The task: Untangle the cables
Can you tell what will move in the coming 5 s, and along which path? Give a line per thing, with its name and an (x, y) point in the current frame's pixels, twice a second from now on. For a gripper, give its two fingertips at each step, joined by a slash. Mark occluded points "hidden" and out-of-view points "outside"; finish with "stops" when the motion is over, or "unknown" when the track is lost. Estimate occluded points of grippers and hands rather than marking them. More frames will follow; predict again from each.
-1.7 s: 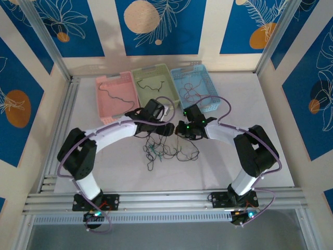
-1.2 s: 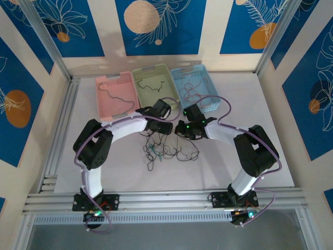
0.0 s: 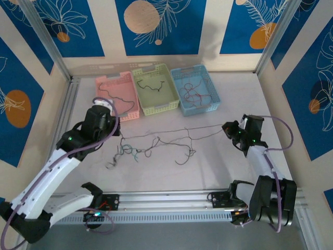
thin black cable: (186, 137) (195, 149) (195, 149) (198, 145) (197, 136) (196, 127) (190, 114) (167, 92) (148, 75) (149, 77) (156, 89)
green cable: (130, 152) (115, 155) (102, 148) (91, 142) (99, 154) (107, 166) (109, 171) (105, 173) (99, 176) stops
long black cable: (118, 153) (102, 156) (90, 155) (77, 149) (90, 156) (104, 162) (108, 165) (102, 167) (98, 170) stops
short black cable: (174, 148) (160, 151) (145, 152) (140, 160) (137, 163) (134, 166) stops
thin black cable: (144, 149) (132, 155) (123, 150) (117, 143) (116, 152) (115, 161) (114, 165) (112, 166) stops
robot's left gripper: (114, 118)/(115, 118) (99, 119)/(100, 120) (74, 109)/(75, 109) (67, 96)/(68, 96) (121, 118)/(121, 118) (124, 129)/(124, 129) (120, 133)/(120, 133) (106, 132)/(107, 132) (100, 137)/(101, 137) stops
robot's right gripper: (223, 126)/(223, 126) (234, 137)/(234, 137) (238, 141)/(238, 141) (240, 143)/(240, 143) (230, 132)/(231, 132) (216, 104)/(216, 104) (206, 92)/(206, 92) (176, 61)/(176, 61) (155, 38)/(155, 38) (158, 43)/(158, 43) (160, 73)/(166, 76)

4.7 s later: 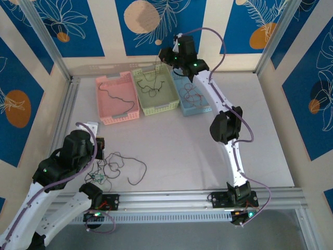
thin black cable: (151, 81) (158, 93) stops
green cable: (97, 177) (98, 178) (104, 177) (119, 173) (135, 169) (139, 168) (139, 168) (161, 150) (175, 139) (183, 134) (190, 128)
long black cable: (98, 171) (98, 171) (102, 169) (115, 166) (129, 163) (133, 162) (133, 162) (118, 159) (119, 161) (128, 163) (137, 166)
short black cable: (133, 168) (133, 168) (133, 168) (140, 162) (146, 156) (148, 155) (148, 155) (145, 154) (148, 153) (153, 152) (158, 152)
thin black cable: (110, 167) (110, 167) (112, 167) (120, 166) (129, 166) (132, 166) (132, 166) (136, 162) (146, 157) (157, 151) (169, 146)
robot's left gripper: (101, 138)/(102, 138) (101, 138)/(102, 138) (107, 138)/(108, 138) (157, 122)/(157, 123) (149, 127)/(149, 127) (146, 125)/(146, 126) (146, 125)/(146, 125) (134, 122)/(134, 122) (116, 122)/(117, 122) (145, 128)/(147, 128) (159, 132)/(170, 135)
robot's right gripper: (160, 53)/(161, 54) (161, 77)/(167, 79) (170, 111)/(176, 112) (168, 132)/(174, 132) (169, 133)/(174, 133) (153, 159)/(157, 154) (140, 165)/(144, 159) (157, 150)/(157, 150) (194, 136)/(194, 136) (193, 132)/(193, 132) (196, 126)/(196, 126)

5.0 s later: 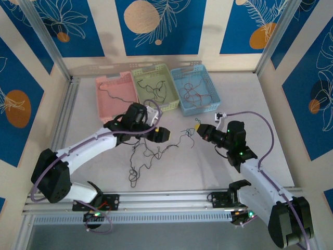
green cable: (191, 128) (193, 126) (195, 125) (201, 123) (216, 125) (205, 126) (185, 129) (175, 131) (171, 128) (162, 121) (145, 114)
short black cable: (159, 152) (159, 150) (159, 149) (157, 146) (149, 140) (147, 140) stops
thin black cable: (170, 146) (170, 144) (170, 143) (165, 141) (148, 144) (145, 148) (151, 148) stops
robot's left gripper: (159, 132)/(170, 135) (171, 132)/(181, 138) (177, 139)/(185, 142) (172, 138)/(173, 138) (146, 134)/(147, 134) (148, 137)/(149, 137) (147, 138)/(157, 140) (159, 136)/(166, 141) (170, 138)/(172, 140) (155, 120)/(155, 120) (127, 104)/(127, 103)
robot's right gripper: (196, 126)/(196, 126) (196, 124)/(196, 124) (199, 122)/(199, 122) (204, 120)/(204, 120) (228, 125)/(228, 125) (213, 121)/(213, 121) (188, 128)/(188, 128) (180, 129)/(180, 129) (174, 129)/(174, 129) (185, 122)/(191, 122) (194, 130)/(200, 133)

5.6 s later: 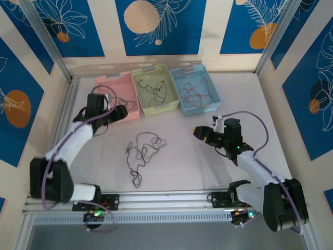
short black cable: (147, 142) (147, 142) (145, 144) (148, 147) (153, 149) (155, 149) (159, 148) (170, 143) (185, 137) (204, 131) (190, 131)
thin black cable: (153, 147) (153, 147) (153, 145) (157, 142) (164, 141) (165, 140) (167, 140) (183, 137) (202, 138) (213, 150) (205, 145)
robot's left gripper: (115, 116)/(126, 111) (119, 142)/(130, 138) (119, 143)/(130, 139) (125, 146)/(135, 143) (145, 144)/(154, 145) (156, 150)/(164, 153) (157, 152)/(159, 152) (153, 150)/(154, 150) (147, 148)/(147, 148) (140, 145)/(141, 145) (146, 142)/(157, 145)
robot's right gripper: (192, 131)/(198, 133) (162, 145)/(170, 147) (152, 152)/(153, 152) (168, 145)/(169, 145) (170, 145)/(170, 145) (171, 146)/(171, 146) (173, 145)/(173, 145) (194, 135)/(194, 135) (213, 135)/(213, 135) (218, 136)/(218, 136) (204, 130)/(204, 130)

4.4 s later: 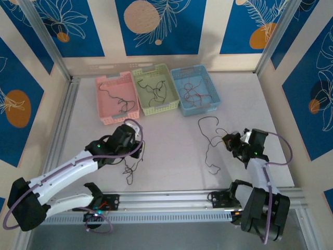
short black cable: (208, 131) (190, 130) (187, 135) (191, 133) (189, 131) (172, 122) (151, 119) (154, 116) (153, 115) (146, 110) (129, 102)
thin black cable: (215, 152) (205, 144) (206, 146) (206, 145) (205, 142) (191, 127) (158, 115) (162, 119) (168, 118) (172, 114) (180, 115)
robot's left gripper: (140, 145)/(141, 145) (143, 145)/(152, 147) (165, 135)/(175, 143) (186, 135)/(193, 146) (190, 138)/(191, 139) (168, 118)/(168, 118) (159, 120)/(159, 120) (158, 124)/(158, 124) (156, 126)/(156, 126) (138, 129)/(139, 129) (111, 117)/(111, 117)
robot's right gripper: (222, 138)/(222, 138) (205, 129)/(205, 129) (206, 130)/(206, 130) (209, 128)/(210, 128) (210, 127)/(210, 128) (209, 128)/(212, 134) (181, 130)/(188, 130) (174, 118)/(182, 113) (169, 116)/(176, 109) (210, 107)/(211, 107) (215, 116)/(215, 116)

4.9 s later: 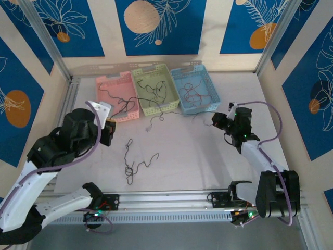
short black cable: (132, 106) (119, 86) (81, 96) (102, 94) (121, 91) (138, 89) (152, 89) (157, 89) stops
thin black cable: (178, 117) (185, 109) (209, 123) (210, 124) (211, 125) (211, 125) (211, 125) (205, 119) (184, 99) (165, 84) (163, 87)
robot's left gripper: (114, 121)/(114, 122) (94, 89)/(95, 89) (81, 75)/(82, 74) (105, 78)/(106, 77) (117, 82)/(117, 82) (149, 73)/(149, 73) (153, 84)/(160, 82) (136, 91)/(148, 89) (120, 137)/(132, 134) (117, 147)/(129, 143) (117, 151)/(129, 147)
robot's right gripper: (213, 115)/(213, 116) (217, 116)/(217, 116) (218, 117)/(218, 117) (218, 117)/(218, 117) (217, 118)/(218, 118) (217, 118)/(218, 118) (217, 118)/(218, 118) (207, 113)/(207, 113) (185, 67)/(185, 68) (164, 51)/(164, 51) (158, 76)/(163, 78)

